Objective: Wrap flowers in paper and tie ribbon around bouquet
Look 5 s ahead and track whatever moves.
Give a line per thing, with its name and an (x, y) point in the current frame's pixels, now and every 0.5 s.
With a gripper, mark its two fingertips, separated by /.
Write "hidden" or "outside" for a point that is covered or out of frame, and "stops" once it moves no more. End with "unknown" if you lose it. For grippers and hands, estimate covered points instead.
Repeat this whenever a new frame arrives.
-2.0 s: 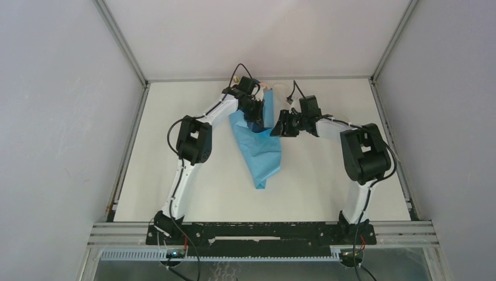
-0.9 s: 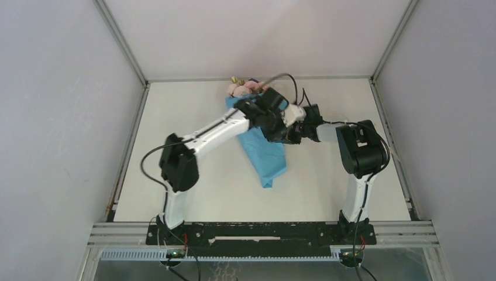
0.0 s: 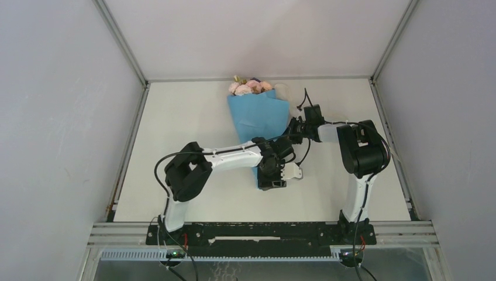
flower bouquet in blue paper: (261, 128) (261, 128) (261, 128) (261, 129) (260, 130) (259, 130) (257, 130) (256, 131) stops
robot's left gripper: (265, 177)/(265, 189) (267, 167)/(267, 169) (258, 187)/(258, 189) (260, 161)/(260, 170) (264, 164)/(264, 177) (264, 163)/(263, 177) (261, 163)/(262, 176) (253, 161)/(253, 178) (237, 142)/(247, 154) (231, 144)/(246, 142) (241, 144)/(250, 140)
robot's right gripper: (278, 140)/(278, 140) (279, 140)/(279, 140) (279, 140)/(279, 140) (278, 140)/(278, 140) (287, 133)/(289, 134) (277, 119)/(282, 121) (268, 118)/(275, 121) (263, 128)/(269, 131) (262, 133)/(269, 136) (258, 137)/(266, 139) (258, 137)/(266, 139)

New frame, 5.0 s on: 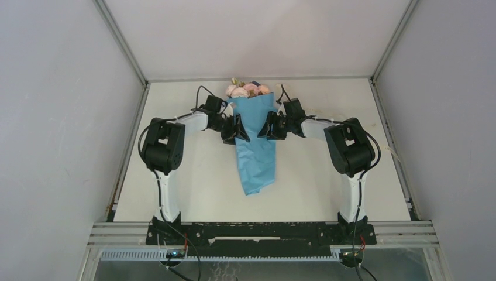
cream ribbon: (316, 116) (316, 119) (311, 128) (303, 144) (295, 159) (293, 162) (293, 161) (288, 166) (282, 172) stops
robot's left gripper: (242, 144)/(250, 141) (247, 145)/(247, 145) (243, 146)/(243, 146) (240, 146)/(240, 146) (238, 146)/(238, 146) stops
robot's right gripper: (258, 137)/(266, 139) (266, 133)/(274, 135) (291, 113)/(301, 113) (287, 138)/(287, 138) (277, 163)/(293, 158) (294, 127)/(304, 126) (307, 157)/(319, 160) (289, 171)/(289, 171) (269, 161)/(283, 159) (257, 127)/(270, 129) (240, 135)/(251, 137)

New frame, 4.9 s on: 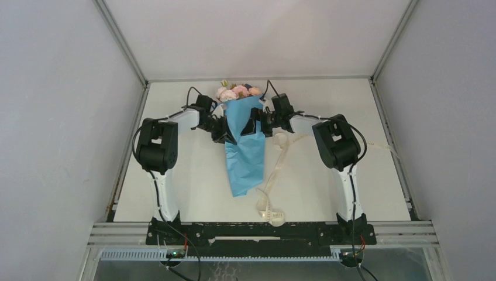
flower bouquet in blue paper: (243, 136) (243, 135) (242, 135) (241, 134) (241, 134) (242, 133) (246, 130) (249, 128) (251, 127) (253, 134) (254, 138)
cream ribbon: (282, 169) (282, 169) (282, 169) (282, 169) (282, 169) (282, 169) (280, 165) (277, 158) (272, 151) (274, 142) (279, 144)
robot's left gripper: (236, 144)/(236, 144) (235, 145)/(235, 145) (224, 135)/(235, 135) (263, 160)/(264, 175) (271, 184)/(264, 196) (271, 191)/(265, 198) (264, 197)/(264, 197) (209, 195)/(209, 195) (180, 148)/(180, 148) (189, 95)/(189, 95) (250, 127)/(250, 127)
robot's right gripper: (242, 135)/(252, 137) (244, 136)/(244, 136) (245, 135)/(245, 135) (247, 135)/(247, 135) (248, 137)/(248, 137) (250, 136)/(250, 136) (251, 135)/(251, 135) (258, 129)/(258, 129) (259, 125)/(259, 125) (262, 138)/(262, 138) (260, 139)/(261, 139)

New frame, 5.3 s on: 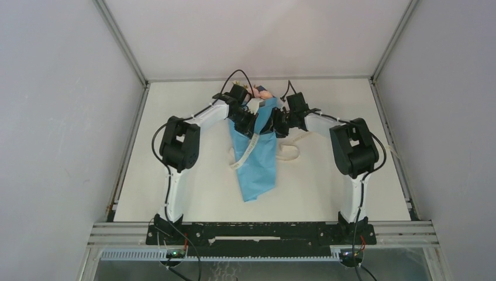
cream ribbon: (284, 147) (284, 147) (285, 147) (277, 147) (255, 161) (256, 162) (256, 149) (250, 137) (249, 132) (253, 138) (253, 139)
robot's left gripper: (253, 139)/(253, 139) (255, 140)/(255, 140) (255, 140)/(255, 140) (255, 135)/(255, 135) (253, 134)/(253, 134) (251, 132)/(251, 132) (246, 124)/(246, 124) (255, 86)/(255, 86) (241, 63)/(241, 63) (265, 82)/(265, 82) (257, 78)/(257, 78)
robot's right gripper: (261, 133)/(267, 136) (327, 110)/(340, 116) (339, 132)/(349, 135) (290, 127)/(290, 127) (244, 140)/(244, 140) (256, 119)/(256, 119) (260, 117)/(260, 117) (246, 113)/(246, 113) (244, 120)/(244, 120) (250, 111)/(259, 111) (272, 125)/(282, 125)

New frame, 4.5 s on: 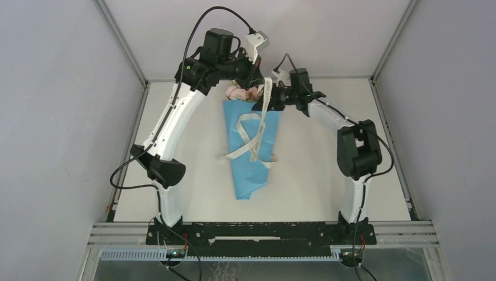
robot's left gripper: (264, 81)/(264, 81) (258, 78)/(258, 78) (258, 84)/(258, 84) (245, 112)/(246, 129) (245, 130)/(239, 148) (243, 131)/(240, 137) (240, 137)/(240, 137) (244, 118)/(240, 133) (243, 125)/(236, 138) (235, 134)/(235, 134) (241, 117)/(241, 117)
robot's right gripper: (254, 109)/(263, 109) (268, 126)/(278, 125) (258, 112)/(259, 112) (267, 110)/(267, 110) (266, 114)/(266, 114) (264, 117)/(264, 117) (260, 117)/(260, 117) (256, 120)/(256, 120) (257, 121)/(257, 121) (255, 121)/(255, 121) (250, 128)/(250, 128)

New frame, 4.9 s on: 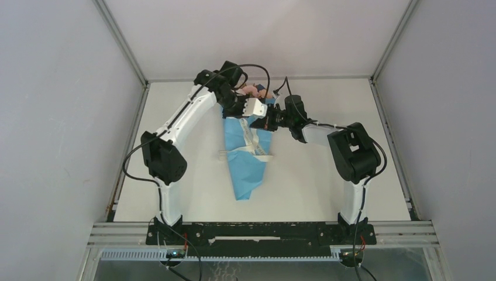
robot's left gripper: (240, 119)/(240, 119) (242, 108)/(242, 108) (233, 104)/(233, 104) (238, 113)/(238, 113) (228, 123)/(229, 129) (255, 141)/(251, 156) (262, 148)/(258, 160) (258, 157)/(258, 157) (260, 140)/(260, 140) (259, 134)/(259, 134) (260, 135)/(260, 135)
robot's right gripper: (250, 126)/(250, 126) (251, 144)/(251, 144) (252, 156)/(253, 156) (259, 141)/(266, 140) (275, 143)/(280, 143) (276, 148)/(280, 148) (277, 149)/(277, 149) (277, 145)/(277, 145) (267, 137)/(267, 137) (256, 149)/(256, 149) (266, 143)/(270, 144)

